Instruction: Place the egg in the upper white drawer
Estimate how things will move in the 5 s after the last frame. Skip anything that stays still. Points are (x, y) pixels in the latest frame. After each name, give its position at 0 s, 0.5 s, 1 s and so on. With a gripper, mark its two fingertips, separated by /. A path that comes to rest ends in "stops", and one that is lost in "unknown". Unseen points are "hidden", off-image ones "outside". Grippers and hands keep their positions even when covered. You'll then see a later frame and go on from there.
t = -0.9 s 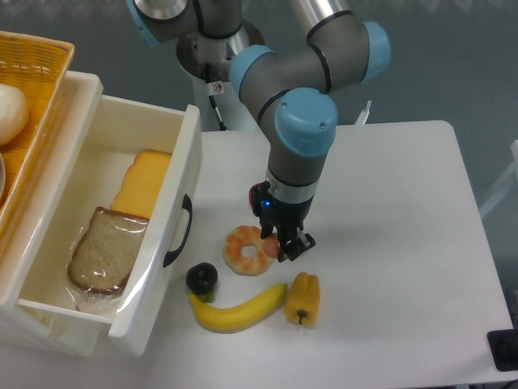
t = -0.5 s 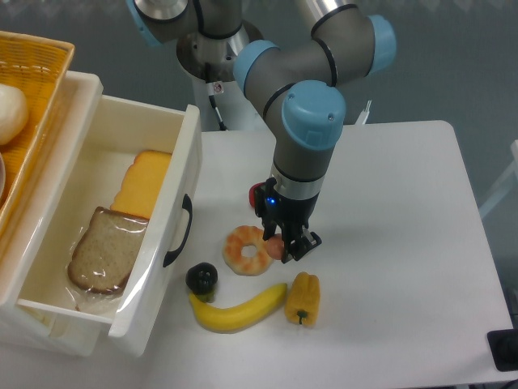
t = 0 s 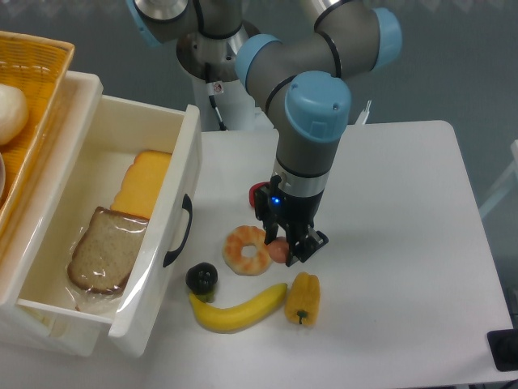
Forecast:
brown egg: (279, 250) (270, 228) (261, 206) (191, 193) (137, 189) (112, 191) (104, 195) (104, 198) stops
gripper: (289, 260)/(275, 247) (301, 241)/(284, 230) (273, 214)/(253, 203) (196, 203)/(177, 189) (139, 198)/(123, 182) (115, 204)/(102, 187) (111, 207)/(101, 190) (109, 210)/(101, 194) (113, 211)/(105, 194) (112, 212)/(104, 194) (111, 214)/(101, 191)

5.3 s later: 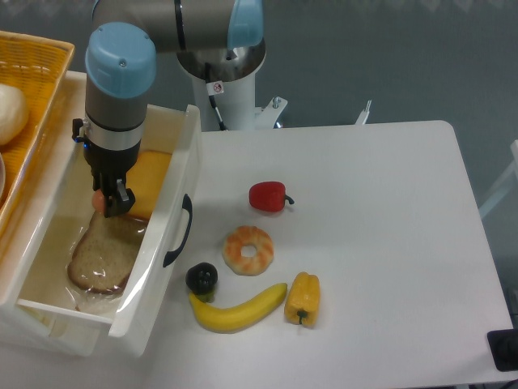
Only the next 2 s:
brown egg: (104, 200) (97, 234) (114, 250) (111, 243) (107, 239)
gripper: (111, 215)/(100, 190) (113, 218)/(99, 186) (117, 219)/(99, 179) (141, 207)/(115, 167) (169, 192)/(127, 158)

